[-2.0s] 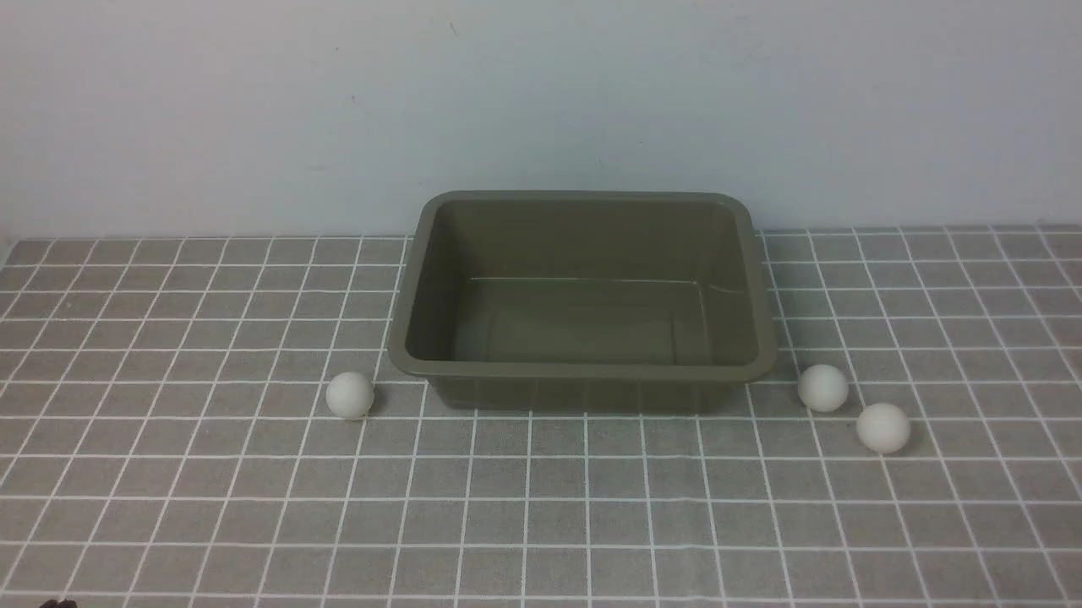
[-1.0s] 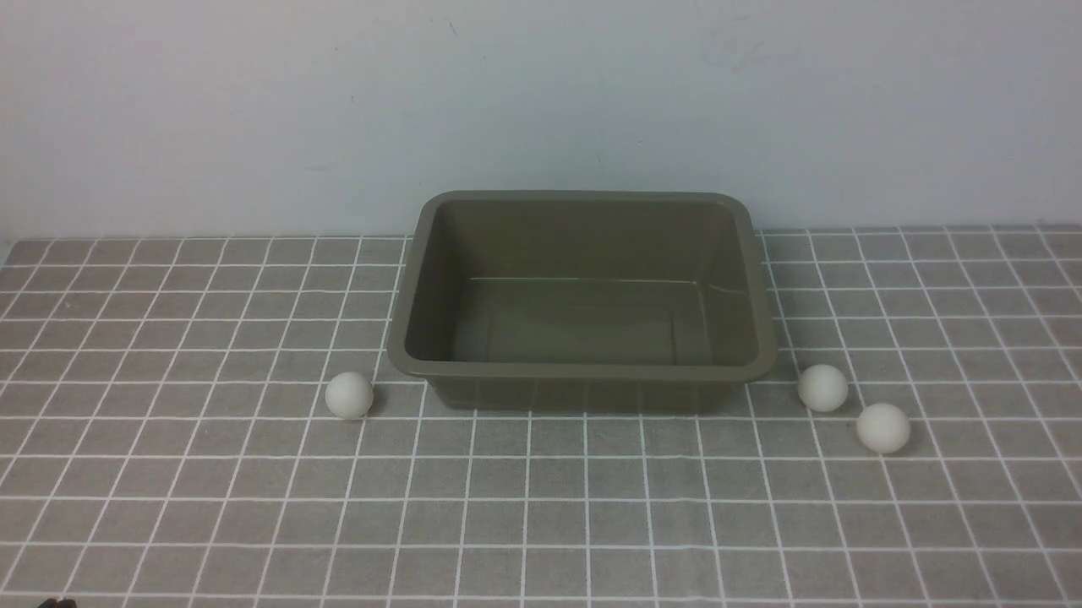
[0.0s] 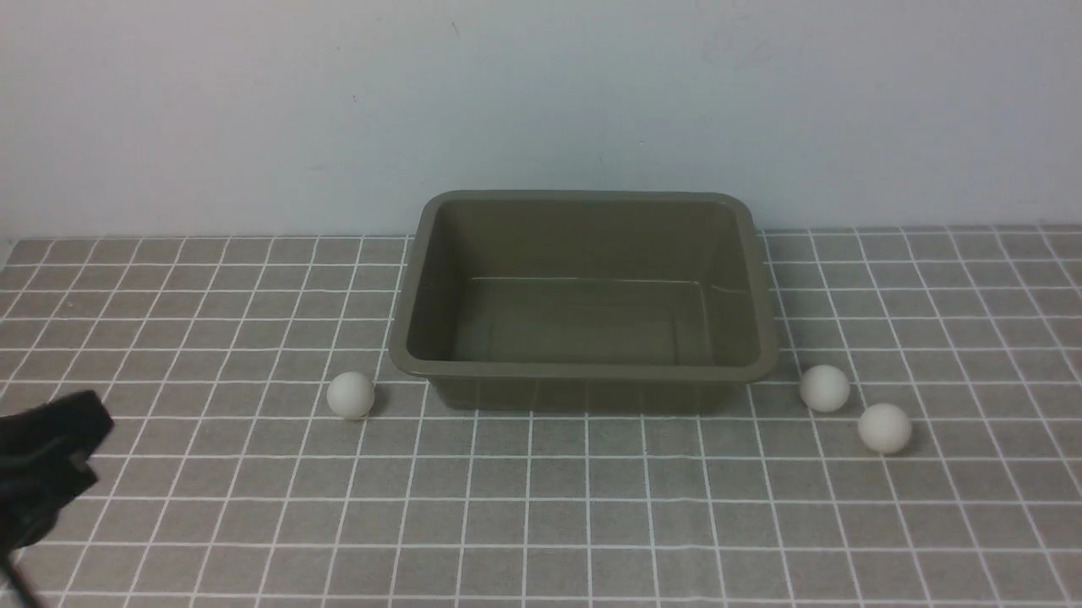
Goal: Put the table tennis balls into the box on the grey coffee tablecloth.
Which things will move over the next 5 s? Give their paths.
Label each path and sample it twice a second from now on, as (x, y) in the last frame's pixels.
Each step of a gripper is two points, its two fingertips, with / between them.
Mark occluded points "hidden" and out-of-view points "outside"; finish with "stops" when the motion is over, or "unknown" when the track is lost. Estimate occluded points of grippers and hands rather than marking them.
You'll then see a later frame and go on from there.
white table tennis ball: (350, 395) (350, 395) (350, 395) (350, 395) (351, 361) (384, 238) (496, 269) (570, 283) (618, 284) (660, 283) (663, 279)
white table tennis ball: (882, 427) (882, 427) (882, 427) (882, 427) (882, 427) (882, 427) (882, 427) (839, 353) (764, 312) (703, 380) (708, 382)
white table tennis ball: (823, 388) (823, 388) (823, 388) (823, 388) (823, 388) (823, 388) (823, 388) (823, 388) (823, 388) (823, 388) (804, 371)
robot's left gripper: (76, 407)/(76, 407) (282, 404)/(282, 404) (318, 363)/(321, 364) (328, 365)/(379, 381) (332, 390)/(368, 402) (400, 208)/(441, 221) (456, 288)/(520, 304) (254, 78)/(254, 78) (221, 305)/(221, 305) (220, 289)/(220, 289) (219, 288)/(219, 288)
robot's right gripper: outside outside outside outside outside (1071, 359)/outside (878, 395)/(952, 399) (868, 420)/(913, 423) (692, 236)/(738, 232) (913, 291)/(952, 289) (799, 377)/(855, 379)

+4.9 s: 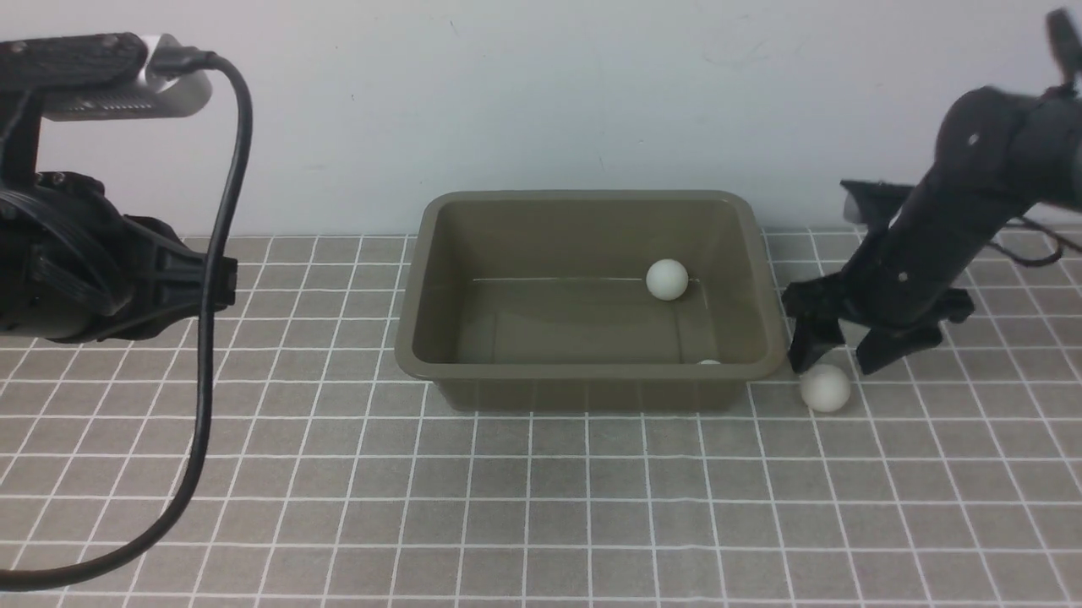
white table tennis ball: (668, 279) (642, 282) (615, 285) (603, 285) (617, 285) (634, 285) (629, 285) (620, 285) stops
white table tennis ball: (823, 388) (729, 301) (640, 328) (587, 338) (543, 340) (519, 350) (522, 348) (543, 339) (568, 342) (591, 349) (606, 353)
robot's left gripper: (219, 288)/(219, 288) (222, 287)/(222, 287) (227, 293)/(227, 293) (229, 318)/(229, 318) (224, 359)/(224, 359) (41, 380)/(41, 380) outside outside (63, 600)/(63, 600) outside outside
robot's right gripper: (801, 360)/(858, 362) (792, 267)/(836, 268) (639, 240)/(708, 228) (927, 63)/(928, 63) outside outside stops

